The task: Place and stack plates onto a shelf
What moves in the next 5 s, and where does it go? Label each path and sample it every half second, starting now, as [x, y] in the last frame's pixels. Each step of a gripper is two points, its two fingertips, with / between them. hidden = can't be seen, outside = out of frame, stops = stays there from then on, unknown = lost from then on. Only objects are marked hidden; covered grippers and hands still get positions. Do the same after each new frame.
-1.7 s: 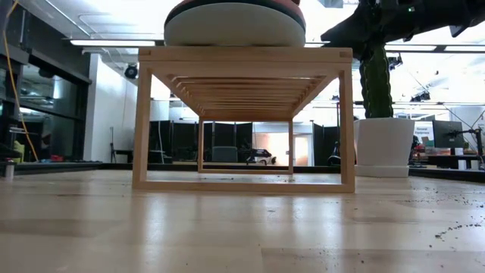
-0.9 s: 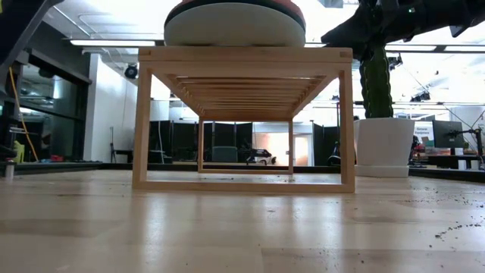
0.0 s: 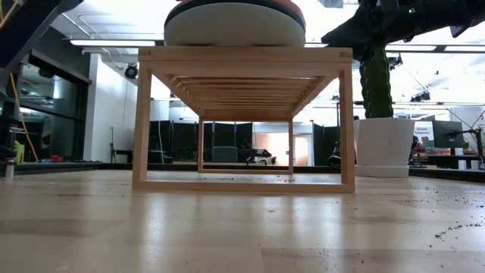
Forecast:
robot's left gripper: [220, 78]/[220, 78] [217, 74]/[222, 73] [220, 13]/[225, 10] outside outside outside outside [125, 2]/outside [127, 21]/[120, 14] [123, 44]/[117, 37] [126, 59]/[122, 54]
robot's right gripper: [321, 41]/[321, 51] [321, 41]/[321, 51] [321, 42]/[321, 51] [321, 42]/[321, 53] [321, 42]/[321, 53] [320, 38]/[320, 49] [320, 38]/[321, 51] [320, 38]/[321, 51] [320, 38]/[321, 51] [320, 39]/[321, 52] [326, 51]/[326, 57]

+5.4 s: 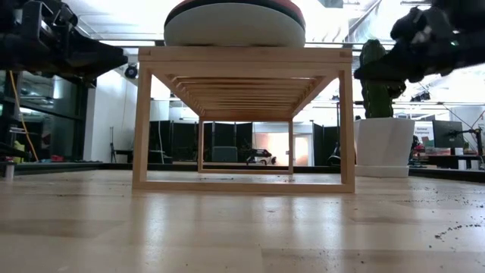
robot's right gripper: [353, 74]/[353, 75] [367, 93]/[367, 93] [375, 120]/[375, 120] stops

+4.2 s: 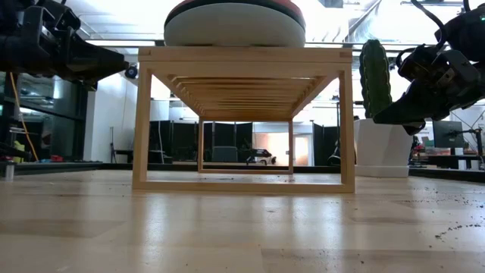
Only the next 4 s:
robot's right gripper: [375, 120]/[375, 120] [375, 120]/[375, 120] [375, 120]/[375, 120] [376, 71]/[376, 71] stops

